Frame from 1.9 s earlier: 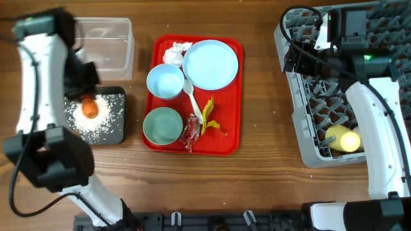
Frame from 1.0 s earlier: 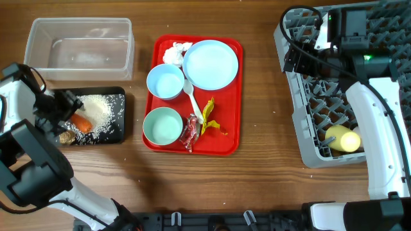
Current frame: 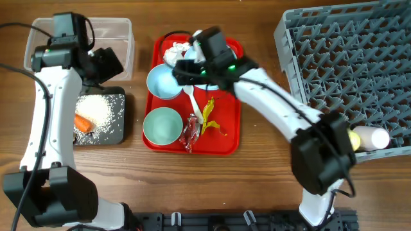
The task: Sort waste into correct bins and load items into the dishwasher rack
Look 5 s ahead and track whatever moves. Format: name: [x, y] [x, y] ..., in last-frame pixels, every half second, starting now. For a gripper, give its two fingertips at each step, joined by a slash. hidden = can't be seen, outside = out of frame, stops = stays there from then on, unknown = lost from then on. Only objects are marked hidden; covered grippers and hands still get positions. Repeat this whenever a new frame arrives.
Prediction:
light blue bowl: [165, 81] [212, 56] [259, 31] [303, 13] [329, 24] hidden [307, 53] [307, 53] [307, 53] [307, 53] hidden
mint green bowl: [162, 126] [162, 126] [162, 126] [162, 126] [162, 126] [162, 126] [162, 126] [162, 126] [162, 126] [159, 130] [288, 66]
robot's right gripper: [173, 73]/[194, 73] [178, 85]/[185, 85] [195, 80]/[195, 80] [331, 4]/[331, 4] [331, 12]/[331, 12] [294, 43]/[309, 14] [220, 44]/[251, 26] [176, 106]/[195, 100] [174, 112]/[178, 111] [170, 119]/[174, 119] [285, 34]/[286, 34]

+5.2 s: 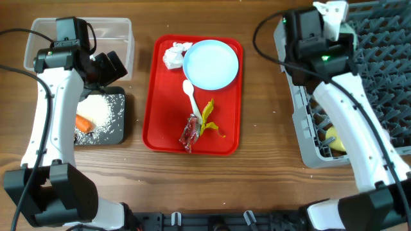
mint green bowl: [340, 40] [343, 59] [341, 78] [324, 92] hidden hidden [316, 99] stops
crumpled white tissue: [176, 55] [176, 55] [176, 55] [176, 55] [176, 55] [176, 55] [176, 55] hidden [94, 60] stops
yellow foil wrapper: [211, 119] [211, 119] [211, 119] [211, 119] [211, 119] [211, 119] [211, 119] [211, 119] [211, 119] [211, 124] [213, 149]
robot's left gripper: [92, 89]/[121, 72] [92, 89]/[121, 72] [92, 89]/[121, 72] [92, 89]/[121, 72] [92, 89]/[121, 72] [152, 45]/[176, 40] [175, 60]/[176, 60] [96, 41]/[96, 41] [106, 76]/[127, 61] [183, 137]/[209, 136] [189, 120]/[189, 120]
robot's right gripper: [349, 42]/[350, 42] [347, 64]/[347, 64] [335, 60]/[335, 60] [311, 89]/[329, 62] [247, 42]/[285, 27] [244, 52]/[277, 48] [245, 61]/[278, 57] stops

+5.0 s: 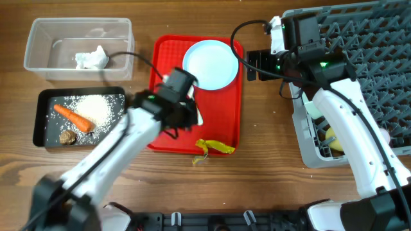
red foil wrapper: hidden hidden [89, 65] [89, 65] [89, 65] [88, 70] [88, 75] [88, 78] hidden hidden hidden
yellow foil wrapper: [213, 149] [215, 192] [213, 196] [213, 196] [215, 160] [171, 117] [127, 75] [101, 49] stops
white plastic spoon: [193, 101] [193, 101] [193, 101] [193, 101] [193, 101] [193, 101] [193, 101] [193, 101] [197, 99] [208, 91] [209, 95]
clear plastic bin: [80, 49] [80, 49] [80, 49] [80, 49] [80, 49] [78, 52] [76, 55] stops
robot's left gripper: [189, 120]/[189, 120] [78, 64]/[92, 52] [127, 96]/[155, 84] [197, 193]/[226, 201] [215, 176]/[216, 176] [100, 49]/[102, 46] [94, 46]/[117, 27] [148, 94]/[175, 80] [115, 100]/[137, 78] stops
robot's right gripper: [246, 63]/[278, 59] [245, 62]/[278, 58] [246, 61]/[278, 57] [246, 62]/[279, 59] [246, 64]/[279, 60] [246, 60]/[279, 56] [248, 60]/[282, 56] [202, 87]/[225, 83] [170, 103]/[190, 102] [214, 68]/[235, 71] [225, 70]/[235, 73]

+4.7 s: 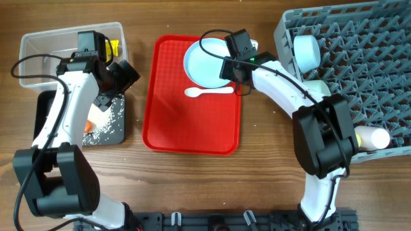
white plastic spoon: [208, 91] [210, 97] [210, 114] [210, 125] stops
light blue plate: [211, 63] [213, 69] [211, 84] [210, 94] [204, 96] [205, 80] [280, 38] [345, 22] hidden hidden [346, 47]
robot's right gripper: [226, 69]/[243, 74] [222, 74]/[232, 77] [221, 85]/[235, 92] [228, 95]/[234, 100] [225, 115]/[233, 121] [208, 96]/[208, 96] [334, 28]/[335, 28] [389, 17]/[389, 17] [357, 31]/[394, 18] [222, 63]/[248, 49] [206, 134]/[219, 122]

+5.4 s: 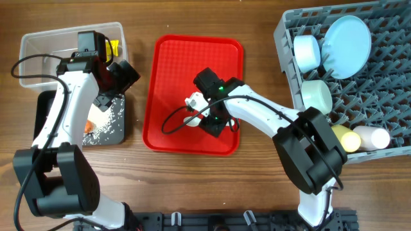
white plastic spoon: [208, 122] [258, 90] [313, 84] [376, 116] [387, 118] [389, 108] hidden hidden [370, 107] stops
robot's left gripper: [113, 101]/[135, 79] [113, 101]/[135, 80] [113, 101]/[135, 79] [113, 101]/[135, 80] [113, 101]/[135, 79] [113, 101]/[135, 79] [113, 101]/[135, 80] [112, 101]/[135, 80] [112, 101]/[135, 79] [112, 101]/[135, 80] [108, 93]/[133, 72]
robot's right gripper: [209, 132]/[217, 119] [217, 123]/[218, 122] [379, 70]/[379, 71] [397, 90]/[397, 125] [392, 89]/[398, 116] [392, 81]/[397, 105] [366, 60]/[384, 85] [276, 81]/[310, 83] [281, 116]/[313, 112] [284, 121]/[317, 116] [284, 121]/[317, 116]

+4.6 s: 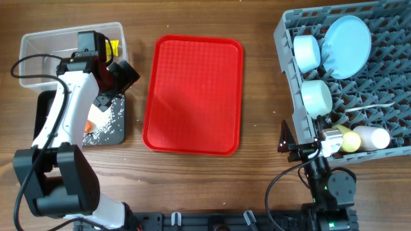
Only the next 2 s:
robot's left gripper: [112, 101]/[135, 80] [107, 70]/[137, 52] [101, 122]/[128, 113] [96, 128]/[125, 119] [96, 128]/[125, 119]

